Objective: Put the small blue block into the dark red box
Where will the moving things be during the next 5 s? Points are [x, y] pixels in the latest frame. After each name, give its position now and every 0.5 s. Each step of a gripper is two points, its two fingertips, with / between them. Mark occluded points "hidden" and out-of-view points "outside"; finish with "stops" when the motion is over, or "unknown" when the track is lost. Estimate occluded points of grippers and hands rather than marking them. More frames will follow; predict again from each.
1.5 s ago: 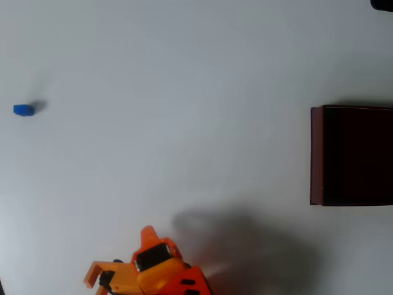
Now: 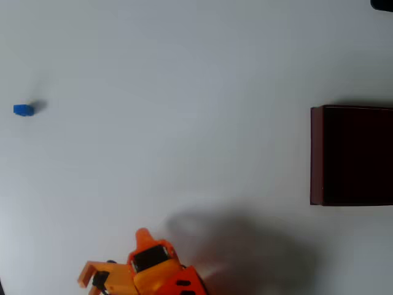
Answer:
gripper: [144, 236]/[144, 236] [103, 226]/[101, 219] [57, 195]/[51, 164] [5, 148]/[1, 114] [10, 144]/[10, 111] [1, 129]/[2, 96] [7, 120]/[10, 88] [13, 119]/[17, 87] [22, 122]/[27, 91] [23, 122]/[30, 95] [30, 132]/[31, 128]

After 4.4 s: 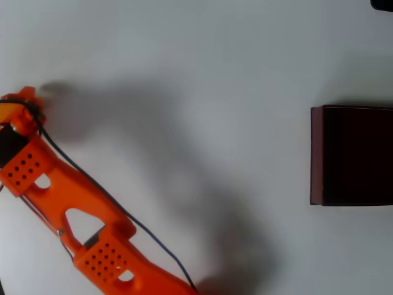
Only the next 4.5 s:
gripper: [24, 123]/[30, 93] [29, 130]/[30, 125] [46, 131]/[47, 126] [155, 126]/[157, 120] [318, 156]/[322, 152] [369, 171]/[374, 167] [334, 176]/[344, 167] [222, 193]/[222, 193] [152, 224]/[152, 224] [150, 233]/[150, 233]

